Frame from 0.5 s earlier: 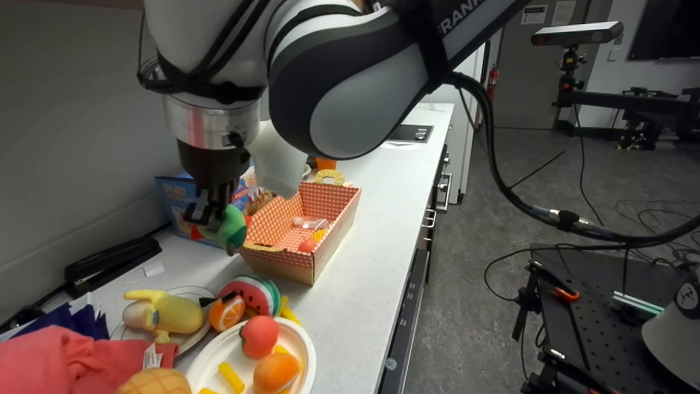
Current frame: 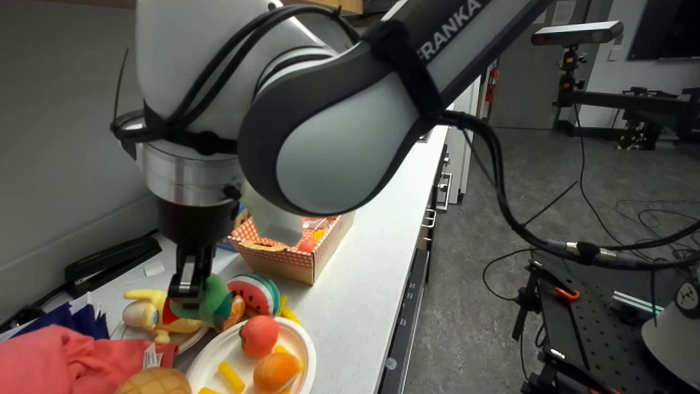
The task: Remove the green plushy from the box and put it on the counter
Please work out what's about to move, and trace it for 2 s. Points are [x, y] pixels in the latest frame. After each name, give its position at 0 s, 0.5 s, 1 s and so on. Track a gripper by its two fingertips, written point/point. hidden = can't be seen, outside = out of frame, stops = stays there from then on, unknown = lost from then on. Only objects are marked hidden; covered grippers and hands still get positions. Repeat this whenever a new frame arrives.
green plushy: [203, 301] [230, 305] [246, 306] stops
white paper plate with toy fries: [250, 367] [270, 363] [279, 357] stops
red plush apple: [259, 336] [273, 329] [288, 323] stops
round orange toy fruit: [277, 372] [297, 369] [303, 365] stops
plush watermelon slice: [249, 297] [251, 284] [252, 275] stops
plush orange slice: [226, 313] [226, 311] [227, 290] stops
gripper: [197, 288]/[193, 301] [232, 303]/[230, 314] [242, 288]/[237, 317] [243, 274]/[235, 315] [241, 256]/[232, 297]

